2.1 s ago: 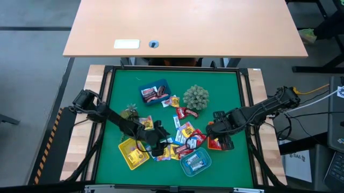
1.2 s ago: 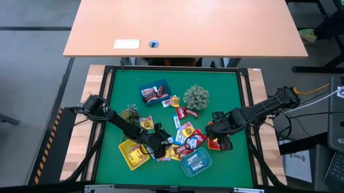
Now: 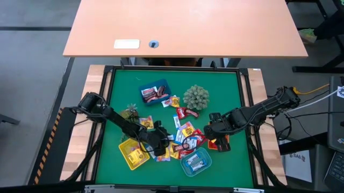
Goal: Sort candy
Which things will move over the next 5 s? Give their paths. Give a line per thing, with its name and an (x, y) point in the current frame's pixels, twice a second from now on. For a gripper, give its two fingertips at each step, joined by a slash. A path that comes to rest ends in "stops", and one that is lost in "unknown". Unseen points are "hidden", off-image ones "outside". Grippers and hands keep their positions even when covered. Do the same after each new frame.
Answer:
blue and white candy bar: (168, 139) (180, 141) (189, 144) (189, 149) (191, 146) (193, 146) (193, 146) (193, 146) (195, 147) (201, 154) (202, 156)
robot's left gripper: (171, 136)/(172, 140) (178, 139)/(178, 142) (189, 145)/(189, 149) (190, 148)/(190, 152) (192, 144)/(192, 147) (194, 144)/(193, 148) (194, 144)/(193, 148) (194, 144)/(193, 148) (193, 143)/(193, 149) stops
robot's right gripper: (213, 141)/(211, 132) (212, 141)/(210, 132) (204, 139)/(202, 129) (200, 150)/(195, 141) (195, 152)/(190, 143) (194, 151)/(190, 143) (194, 150)/(190, 143) (192, 148)/(191, 147) (195, 152)/(194, 151) (205, 161)/(204, 160) (205, 161)/(204, 160)

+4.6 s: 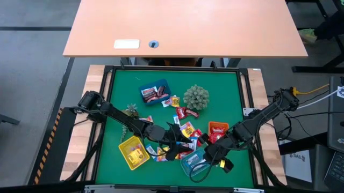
robot's left gripper: (192, 143)/(191, 150) (191, 143)/(191, 150) (191, 143)/(191, 150) (187, 131)/(189, 137) (177, 116)/(182, 120) (175, 116)/(180, 120) (174, 120)/(179, 123) (174, 119)/(180, 122) (171, 118)/(176, 120) (174, 117)/(179, 120) (174, 118)/(180, 120)
robot's right gripper: (205, 161)/(204, 160) (205, 161)/(204, 160) (206, 161)/(204, 158) (207, 162)/(201, 154) (207, 162)/(201, 154) (207, 162)/(202, 154) (208, 161)/(202, 153) stops

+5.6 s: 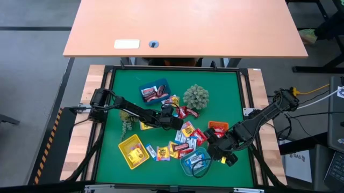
yellow candy packet: (187, 129) (188, 129) (188, 129) (188, 129) (189, 130) (189, 131) (190, 133) (190, 134) stops
robot's left gripper: (171, 119)/(176, 121) (176, 120)/(180, 121) (176, 120)/(179, 121) (178, 120)/(178, 120) (183, 124)/(183, 124) (185, 126)/(185, 126) (185, 129)/(185, 129) (183, 133)/(183, 133) (181, 133)/(184, 136) (181, 134)/(184, 138) (181, 137)/(182, 139)
robot's right gripper: (215, 155)/(209, 147) (214, 153)/(209, 146) (214, 153)/(209, 145) (216, 151)/(211, 144) (217, 149)/(211, 142) stops

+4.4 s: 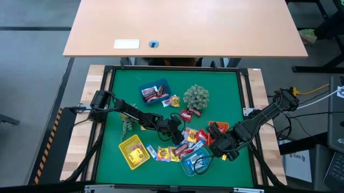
blue and white candy bar: hidden hidden hidden hidden (184, 147) (189, 156) (194, 161) (196, 162) stops
robot's left gripper: (181, 134)/(183, 137) (181, 136)/(183, 139) (182, 138)/(182, 139) (184, 138)/(184, 138) (190, 147)/(190, 148) (190, 156)/(190, 157) (195, 161)/(195, 162) (196, 158)/(195, 162) (200, 144)/(199, 149) (175, 128)/(175, 132) (161, 120)/(161, 125)
robot's right gripper: (217, 147)/(212, 140) (217, 147)/(212, 140) (217, 147)/(212, 140) (218, 146)/(213, 139) (216, 145)/(211, 138) (213, 145)/(208, 138) (213, 145)/(208, 138) (213, 145)/(208, 138) (212, 140)/(206, 133) (199, 133)/(195, 126) (191, 127)/(187, 120)

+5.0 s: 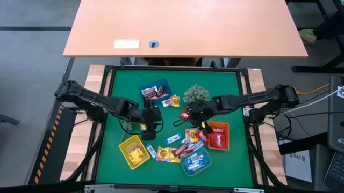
yellow candy packet: (191, 135) (192, 135) (193, 137) (193, 138) (193, 138) (191, 132) (187, 123) (183, 115) (176, 104) (173, 101) (172, 101)
robot's left gripper: (161, 120)/(161, 124) (164, 122)/(164, 126) (166, 121)/(166, 126) (166, 121)/(166, 126) (166, 121)/(166, 126) (166, 119)/(167, 124) (165, 115)/(167, 121) (163, 106)/(166, 112) (168, 109)/(170, 115) stops
robot's right gripper: (191, 128)/(187, 121) (187, 131)/(183, 125) (189, 136)/(185, 130) (191, 138)/(188, 133) (190, 135)/(189, 134) (183, 126)/(183, 126) (181, 108)/(181, 108) (189, 112)/(189, 112) (178, 110)/(178, 110) (172, 114)/(172, 114) (167, 112)/(167, 112)

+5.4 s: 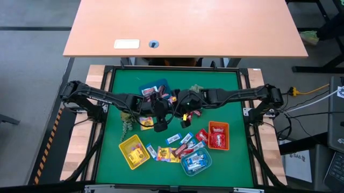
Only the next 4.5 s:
yellow candy packet: (171, 101) hidden (133, 143) (131, 144) stops
robot's left gripper: (170, 112)/(170, 113) (156, 123)/(156, 124) (136, 143)/(136, 143) (139, 139)/(141, 143) (149, 120)/(153, 128) (149, 113)/(153, 119) (148, 113)/(153, 119) (148, 116)/(151, 121) (149, 120)/(150, 121) (150, 121)/(150, 121)
robot's right gripper: (167, 113)/(167, 112) (182, 118)/(180, 111) (186, 121)/(184, 114) stops

